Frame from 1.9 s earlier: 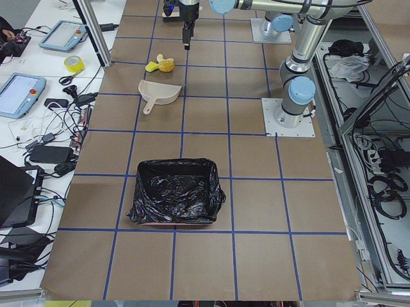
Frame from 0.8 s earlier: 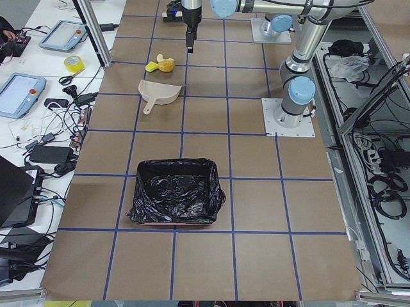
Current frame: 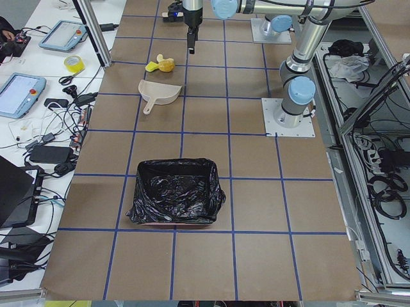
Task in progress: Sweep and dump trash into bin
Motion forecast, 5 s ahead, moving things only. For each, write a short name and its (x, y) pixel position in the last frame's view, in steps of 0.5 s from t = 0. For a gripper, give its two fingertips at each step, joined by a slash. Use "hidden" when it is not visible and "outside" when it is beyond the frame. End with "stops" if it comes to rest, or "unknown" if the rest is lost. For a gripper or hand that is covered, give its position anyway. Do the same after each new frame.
robot's left gripper: (192, 54)/(195, 42) (191, 55)/(194, 42) (175, 57)/(182, 46) (161, 68)/(175, 61) (154, 82)/(171, 76) (147, 85)/(164, 81) (151, 85)/(168, 80) (150, 85)/(167, 80) (148, 88)/(165, 85) (146, 93)/(163, 94) (142, 97)/(159, 98)
robot's right gripper: outside outside outside outside (190, 3)/outside (192, 11)/(190, 4) (194, 14)/(192, 7) (194, 14)/(192, 8) (194, 15)/(193, 10) (193, 14)/(193, 11) (192, 12)/(191, 10)

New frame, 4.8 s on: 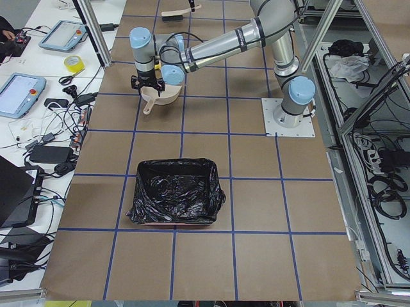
beige hand brush with black bristles: (177, 13) (174, 18) (170, 23) (166, 31) (163, 41) (161, 50) hidden hidden hidden hidden hidden
robot's left gripper: (141, 95)/(159, 96) (144, 102)/(162, 103) (146, 106)/(163, 105) (147, 107)/(161, 107) (149, 108)/(155, 108) (148, 107)/(154, 107) stops
robot's right gripper: (193, 13)/(192, 11) (188, 15)/(188, 14) (186, 25)/(187, 23) (182, 34)/(182, 32) (180, 43)/(180, 40) (178, 51)/(178, 49) (180, 61)/(181, 58) (183, 72)/(184, 70) (186, 81)/(187, 78) (185, 75)/(186, 73) (189, 64)/(190, 62)

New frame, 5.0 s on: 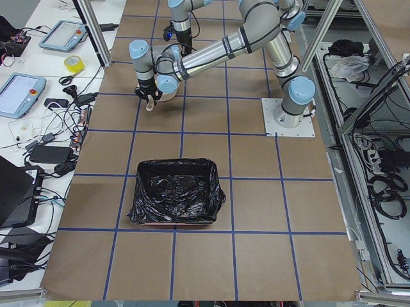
beige dustpan: (159, 91) (159, 91) (159, 91) (158, 91) (158, 91) (158, 91) (158, 91) (158, 94) (158, 105) (157, 115) (158, 126)
beige hand brush with black bristles: hidden (174, 51) (176, 57) (178, 64) (180, 70) hidden hidden hidden hidden hidden (180, 11)
robot's left gripper: (149, 104)/(155, 105) (149, 105)/(155, 105) (148, 104)/(154, 104) (148, 104)/(154, 104) (148, 104)/(154, 105) (148, 104)/(154, 105) (148, 104)/(154, 105) (149, 104)/(155, 105) (148, 106)/(154, 106) (145, 120)/(152, 121) (147, 146)/(154, 147)
robot's right gripper: (189, 65)/(190, 62) (192, 55)/(194, 52) (197, 60)/(199, 57) (197, 70)/(199, 67) (193, 77)/(195, 74) (189, 84)/(191, 81) (188, 79)/(189, 76) (190, 65)/(191, 62) (190, 37)/(191, 34) (195, 17)/(196, 14) (195, 12)/(195, 9)

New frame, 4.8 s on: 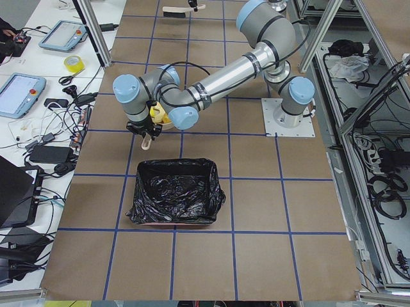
beige dustpan: (157, 122) (162, 135) (165, 150) (165, 170) (174, 181) (182, 192) (188, 198) (190, 199) (189, 197) (188, 193) (186, 190)
yellow sponge piece: (154, 113) (160, 128) (165, 146) (169, 168) (171, 176) (173, 183) (174, 186) (173, 184) (168, 184) (163, 184) (161, 184)
orange potato-shaped toy: (169, 117) (175, 129) (179, 144) (182, 165) (188, 172) (194, 177) (197, 180) hidden hidden hidden hidden
pale curved bread piece: (159, 113) (164, 126) (168, 142) (171, 163) (175, 173) (180, 182) (184, 185) (186, 180) hidden hidden hidden
robot's left gripper: (146, 139)/(154, 139) (149, 158)/(158, 158) (159, 178)/(168, 177) (161, 201)/(171, 199) (168, 219)/(178, 217) (169, 222)/(179, 222) (167, 223)/(177, 222) (167, 220)/(176, 219) (165, 217)/(175, 216) (159, 204)/(169, 203) (162, 199)/(172, 197)
robot's right gripper: (196, 12)/(196, 10) (193, 12)/(193, 9) (193, 12)/(193, 9) (193, 13)/(193, 11) (192, 14)/(192, 12) (191, 15)/(191, 9) (189, 6)/outside outside outside outside outside

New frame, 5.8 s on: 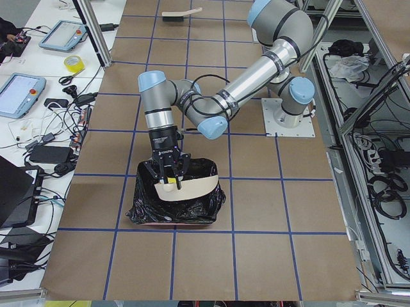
beige dustpan: (186, 189) (185, 186) (182, 178) (174, 161) (166, 140) (158, 118) (151, 96) (152, 94) (154, 94) stops
yellow sponge piece: (172, 180) (176, 190) (179, 196) stops
robot's left gripper: (169, 192)/(179, 190) (173, 187)/(183, 186) (164, 185)/(173, 185) (150, 171)/(159, 172) (140, 146)/(148, 149) (135, 121)/(143, 123) (138, 109)/(145, 111) (141, 108)/(147, 109) (143, 111)/(149, 112) (145, 107)/(151, 107) (147, 108)/(153, 108)

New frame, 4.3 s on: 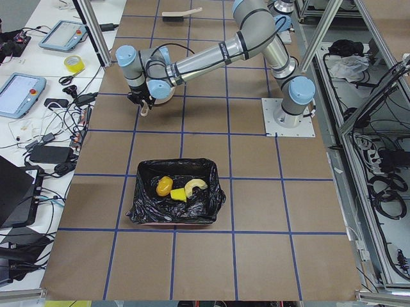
robot's left gripper: (144, 109)/(150, 109) (146, 107)/(152, 107) (147, 108)/(153, 108) (142, 105)/(155, 105) (144, 84)/(158, 83) (152, 65)/(167, 61) (169, 52)/(183, 45) (183, 47)/(192, 36) stops

